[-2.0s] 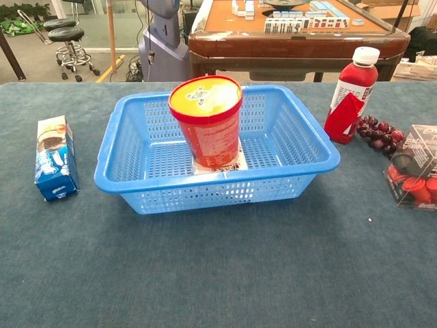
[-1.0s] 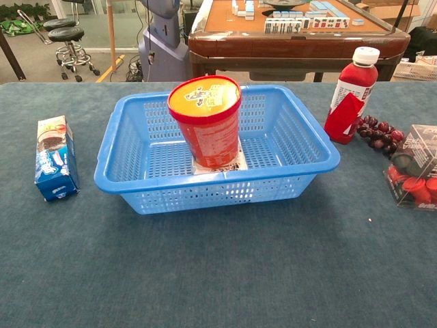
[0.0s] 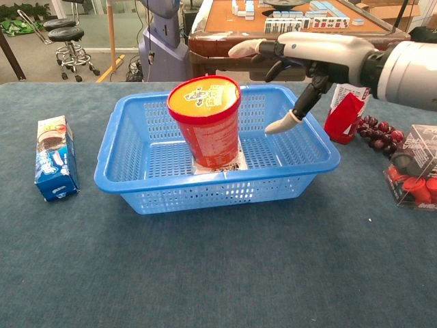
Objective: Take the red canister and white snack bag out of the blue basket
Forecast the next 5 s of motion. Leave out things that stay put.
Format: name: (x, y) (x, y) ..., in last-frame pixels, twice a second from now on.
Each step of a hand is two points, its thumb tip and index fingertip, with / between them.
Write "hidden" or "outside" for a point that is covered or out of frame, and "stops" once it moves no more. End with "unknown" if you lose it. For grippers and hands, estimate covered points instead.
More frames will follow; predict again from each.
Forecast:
red canister: (207, 122) (202, 124) (199, 103) (284, 38) (358, 55) (357, 84) (363, 124) (363, 137) stops
right robot hand: (267, 131)/(230, 53) (228, 140)/(202, 78) (212, 112)/(197, 58) (303, 38)/(295, 0) (375, 62)/(362, 6) (374, 90)/(358, 39) (373, 95)/(356, 37) (361, 83)/(333, 9) (290, 104)/(241, 38) (255, 132)/(198, 80) (260, 155)/(201, 112)

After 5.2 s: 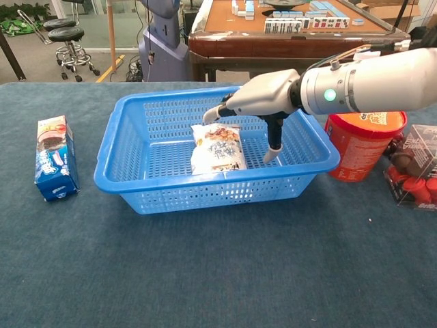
white snack bag: (218, 154) (218, 154) (200, 156) (193, 156) (195, 157) (197, 145) (211, 95) (255, 39) (248, 85) (242, 96) (240, 95)
right robot hand: (266, 161)/(205, 120) (243, 171)/(185, 126) (219, 171)/(165, 122) (216, 171)/(159, 125) (221, 174)/(173, 142) (213, 156)/(185, 131) (225, 105)/(200, 72) (265, 50)/(246, 12) (263, 49)/(247, 7) (308, 34)/(290, 2) (343, 24)/(324, 0)

